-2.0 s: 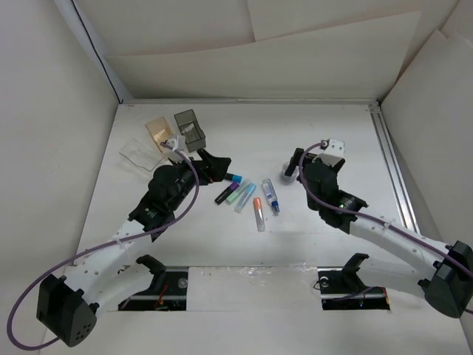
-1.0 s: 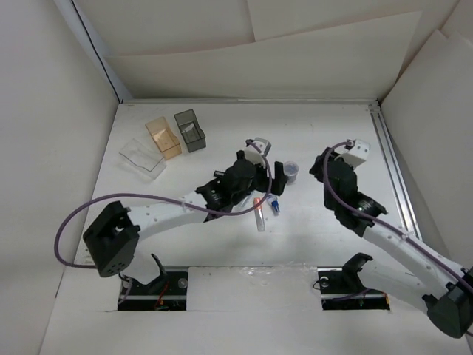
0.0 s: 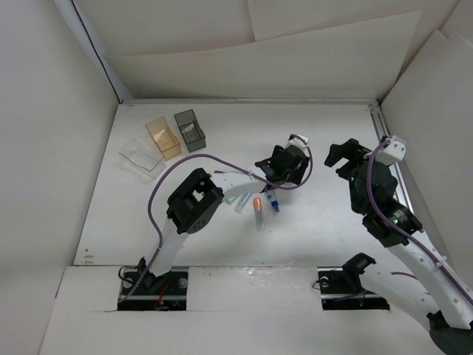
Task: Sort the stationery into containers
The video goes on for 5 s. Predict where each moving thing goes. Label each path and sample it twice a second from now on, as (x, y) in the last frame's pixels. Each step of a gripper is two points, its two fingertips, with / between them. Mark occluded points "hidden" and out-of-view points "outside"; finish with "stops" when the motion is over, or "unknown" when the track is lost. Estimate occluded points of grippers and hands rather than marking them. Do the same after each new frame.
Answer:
robot's left gripper: (281, 167)/(298, 174) (283, 169)/(296, 174) (258, 141)/(274, 143) (170, 131)/(185, 123) (138, 153)/(150, 143) (134, 151)/(146, 142) (131, 152)/(143, 144) (130, 154)/(142, 146) (133, 139)/(141, 133) (252, 151)/(261, 150) (261, 184)/(276, 184)
robot's right gripper: (334, 144)/(357, 155) (333, 145)/(356, 155) (328, 144)/(351, 153) (300, 154)/(322, 160) (293, 153)/(315, 158) (294, 153)/(316, 157) (295, 152)/(317, 157) (295, 152)/(317, 157) (297, 152)/(317, 156) (319, 157)/(328, 160) (322, 155)/(338, 162)

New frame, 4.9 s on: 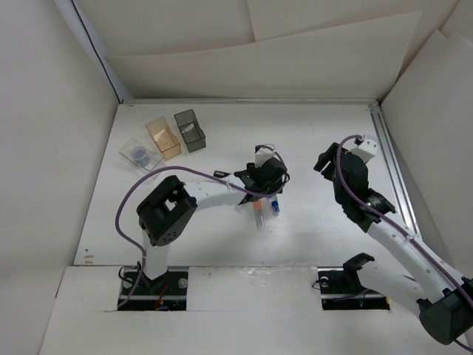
clear glue bottle with blue cap: (271, 196) (273, 197) (276, 183) (182, 142) hidden hidden hidden hidden hidden (143, 163) (143, 163)
robot's left gripper: (261, 184)/(277, 184) (265, 186)/(277, 186) (273, 180)/(280, 180) (153, 115)/(158, 109) (130, 144)/(136, 139) (122, 147)/(128, 143) (126, 145)/(132, 142) (126, 148)/(133, 144) (125, 147)/(135, 140) (185, 114)/(190, 112) (217, 179)/(229, 175)
robot's right gripper: (322, 155)/(338, 162) (318, 155)/(335, 162) (318, 155)/(335, 161) (316, 155)/(332, 161) (313, 158)/(329, 163) (311, 158)/(327, 162) (310, 157)/(326, 162) (310, 157)/(326, 162) (309, 157)/(325, 162) (312, 163)/(312, 163) (305, 164)/(313, 165)

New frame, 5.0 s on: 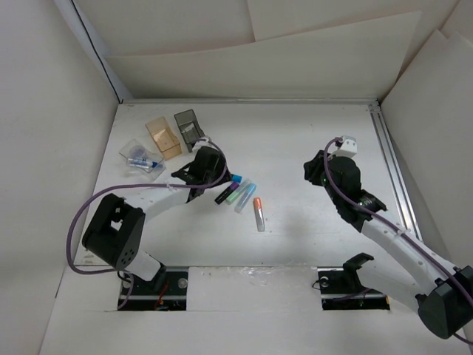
black highlighter with blue cap: (228, 176) (228, 176) (231, 169) (235, 167) (234, 161) (218, 130) (198, 122) (189, 125) (190, 135) stops
robot's left gripper: (217, 179)/(229, 175) (220, 181)/(233, 176) (227, 166)/(239, 161) (228, 160)/(239, 158) (233, 161)/(238, 161) (215, 123)/(220, 121) (177, 107)/(183, 105) (183, 120)/(188, 118) (184, 119)/(197, 114) (229, 174)/(235, 174) (228, 187)/(239, 188)

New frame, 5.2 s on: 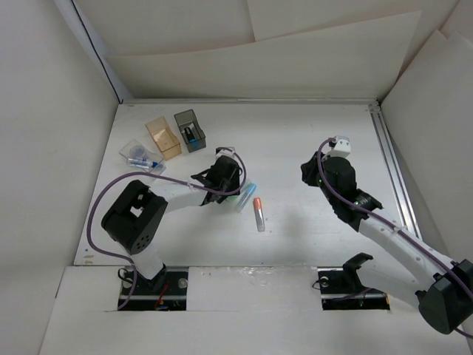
black highlighter with purple cap: (227, 193) (228, 193) (223, 173) (204, 116) (190, 115) (188, 124) hidden (185, 133) stops
translucent green highlighter: (238, 192) (239, 192) (241, 193) (241, 193) (241, 193) (241, 193) (241, 193) (241, 193) (241, 193) (238, 186) (212, 159)
robot's left gripper: (227, 187)/(237, 188) (229, 184)/(237, 185) (226, 181)/(233, 181) (200, 108)/(206, 105) (184, 116)/(189, 113) (181, 116)/(191, 111) (215, 123)/(220, 122) (239, 183)/(245, 183) (237, 186)/(247, 187) (238, 186)/(243, 187) (209, 136)/(213, 134)

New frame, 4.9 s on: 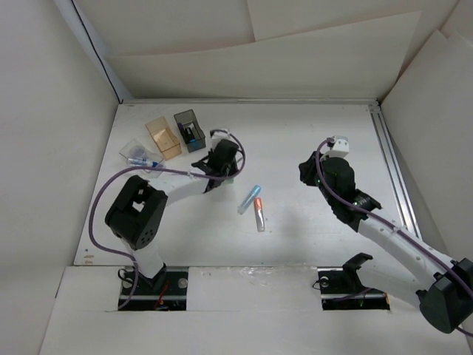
translucent green highlighter: (230, 171) (169, 130) (168, 132) (170, 137) stops
translucent light blue highlighter: (249, 200) (249, 200) (249, 200) (249, 200) (249, 200) (249, 200) (249, 200) (246, 195) (210, 148) (171, 128) (164, 134)
robot's left gripper: (228, 165)/(233, 164) (166, 122)/(170, 119) (160, 128)/(164, 125) (158, 129)/(165, 124) (239, 149)/(243, 148) (243, 188)/(252, 190) (250, 189)/(260, 191) (250, 186)/(255, 187) (218, 143)/(223, 142) (161, 114)/(165, 111) (155, 127)/(160, 124)

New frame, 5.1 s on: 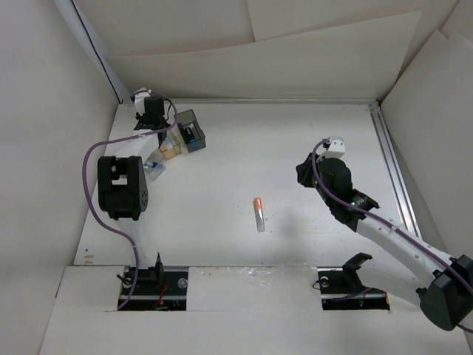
translucent highlighter with orange cap: (259, 214) (259, 214) (259, 214) (259, 214) (259, 214) hidden hidden (170, 129) (163, 134) (164, 138) hidden
robot's left gripper: (155, 128)/(159, 125) (156, 122)/(164, 118) (241, 138)/(246, 138) (253, 197)/(267, 199) (256, 208)/(265, 209) (246, 196)/(252, 196) (199, 132)/(204, 130) (157, 130)/(161, 127) (153, 134)/(160, 129) (148, 127)/(168, 112) (192, 132)/(216, 123)
robot's right gripper: (297, 166)/(303, 167) (297, 166)/(303, 166) (305, 164)/(305, 164) (307, 161)/(315, 163) (308, 161)/(315, 163) (308, 161)/(315, 163) (306, 162)/(313, 163) (304, 163)/(311, 164) (303, 164)/(310, 165) (303, 164)/(310, 165) (297, 162)/(317, 165)

